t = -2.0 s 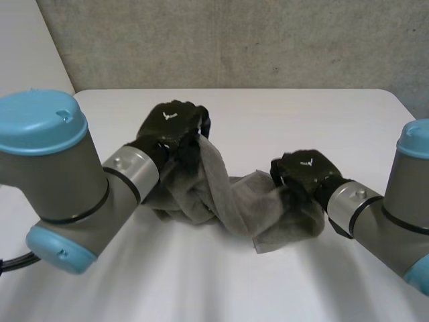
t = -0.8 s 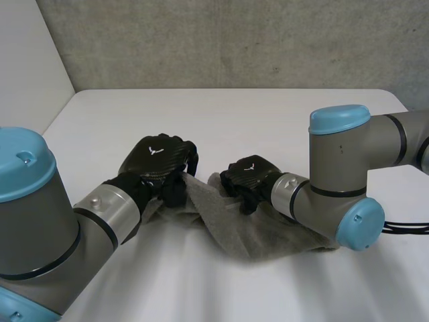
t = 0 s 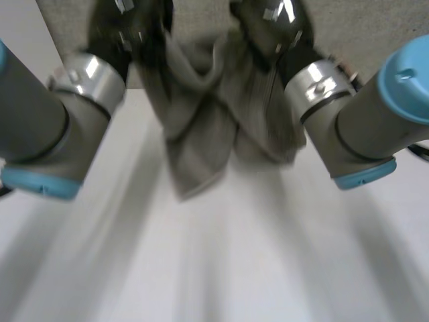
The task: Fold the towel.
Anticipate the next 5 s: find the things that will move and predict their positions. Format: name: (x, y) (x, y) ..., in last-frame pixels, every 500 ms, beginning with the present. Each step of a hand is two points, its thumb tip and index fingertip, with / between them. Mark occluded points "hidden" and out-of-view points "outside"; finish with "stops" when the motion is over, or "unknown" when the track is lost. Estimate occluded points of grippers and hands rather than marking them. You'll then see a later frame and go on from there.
grey towel: (219, 109) (219, 164) (227, 176) (228, 176) (229, 176) (232, 176) (248, 182) (247, 190) (246, 189) (246, 189) (248, 183)
left robot hand: (156, 59)/(168, 35) (168, 178)/(178, 156) (173, 207)/(186, 182) (172, 205)/(184, 181) (172, 204)/(183, 181) (182, 217)/(195, 189) (205, 251)/(226, 200) (172, 200)/(196, 147) (190, 195)/(221, 156) (192, 198)/(218, 172) (178, 182)/(195, 167)
right robot hand: (260, 65)/(240, 33) (256, 165)/(237, 144) (267, 199)/(243, 176) (290, 215)/(272, 191) (307, 223)/(294, 201) (317, 193)/(306, 178) (359, 149)/(350, 139) (347, 176)/(338, 166) (337, 187)/(327, 176) (332, 191)/(324, 179) (340, 174)/(331, 162)

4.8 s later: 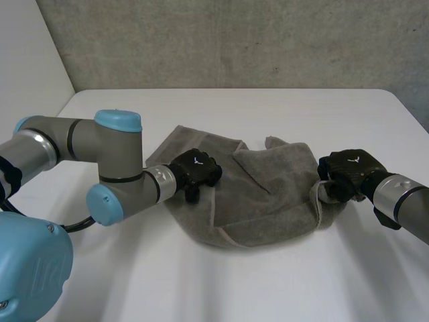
grey towel: (246, 189) (250, 175) (239, 155) (223, 131) (219, 108) (225, 145) (223, 186) (219, 194) stops
left robot hand: (194, 200)/(213, 184) (154, 156)/(169, 142) (95, 120)/(105, 103) (62, 79)/(69, 58) (82, 42)/(88, 20) (72, 100)/(78, 80) (83, 150)/(90, 134) (97, 166)/(103, 143) (103, 167)/(108, 128) (109, 168)/(113, 113) (114, 189)/(120, 131)
right robot hand: (331, 192)/(323, 180) (353, 148)/(343, 136) (379, 101)/(366, 88) (387, 52)/(374, 38) (362, 33)/(349, 17) (367, 109)/(352, 94) (357, 154)/(343, 143) (344, 166)/(329, 147) (346, 167)/(326, 132) (349, 168)/(324, 116) (356, 207)/(336, 179)

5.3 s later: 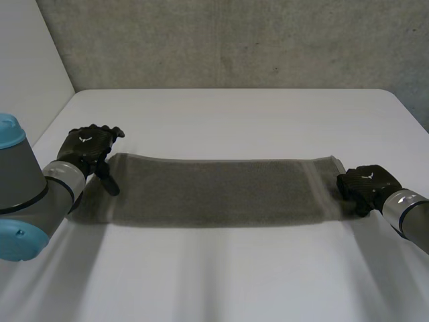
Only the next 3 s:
grey towel: (218, 192) (276, 197) (267, 199) (262, 199) (259, 198) (256, 198) (230, 197)
left robot hand: (116, 193)/(123, 135) (112, 188)/(118, 131) (117, 186)/(125, 127) (133, 190)/(143, 130) (151, 195)/(164, 134) (169, 200)/(186, 138) (156, 176)/(167, 109)
right robot hand: (359, 211)/(345, 197) (426, 191)/(418, 169) (277, 166)/(259, 143) (273, 176)/(255, 154) (306, 195)/(290, 175) (339, 214)/(326, 195) (237, 229)/(208, 200)

